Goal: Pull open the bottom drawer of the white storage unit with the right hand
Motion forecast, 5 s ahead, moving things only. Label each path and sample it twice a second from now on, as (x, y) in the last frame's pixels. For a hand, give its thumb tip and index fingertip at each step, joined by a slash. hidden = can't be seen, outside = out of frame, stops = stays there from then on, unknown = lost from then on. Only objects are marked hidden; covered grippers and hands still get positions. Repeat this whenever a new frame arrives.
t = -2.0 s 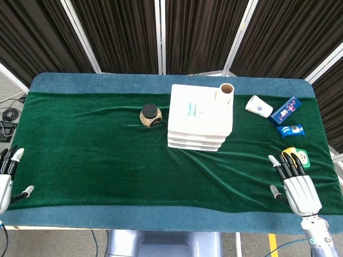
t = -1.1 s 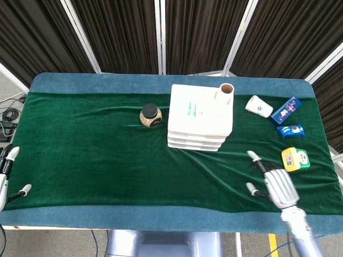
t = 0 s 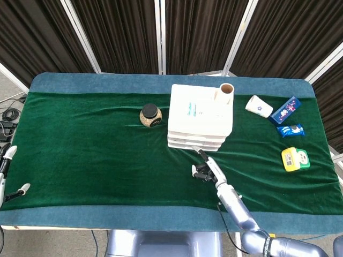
right robot hand: (193, 166)/(192, 147) (193, 160)/(192, 143) (193, 158)/(191, 142) (191, 158)/(190, 143) (190, 159)/(191, 147) (191, 163)/(185, 151) (193, 164)/(187, 151) (194, 163)/(194, 150) (194, 160)/(197, 149) (190, 158)/(192, 147) (191, 161)/(186, 149)

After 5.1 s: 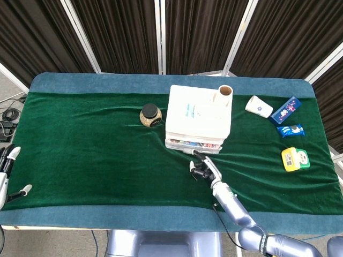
clear drawer with colorful items: (194, 139) (194, 139) (194, 139) (194, 139) (194, 139) (194, 139) (193, 141) (194, 145) (194, 149) (195, 152) (196, 156)
right robot hand: (192, 162)/(184, 150) (195, 169)/(186, 157) (202, 169)/(194, 154) (207, 164)/(199, 149) (207, 161)/(200, 145) (204, 161)/(198, 145) (202, 159)/(198, 149) (204, 164)/(199, 153) (205, 169)/(202, 158) (207, 172)/(203, 162) (208, 173)/(204, 163)

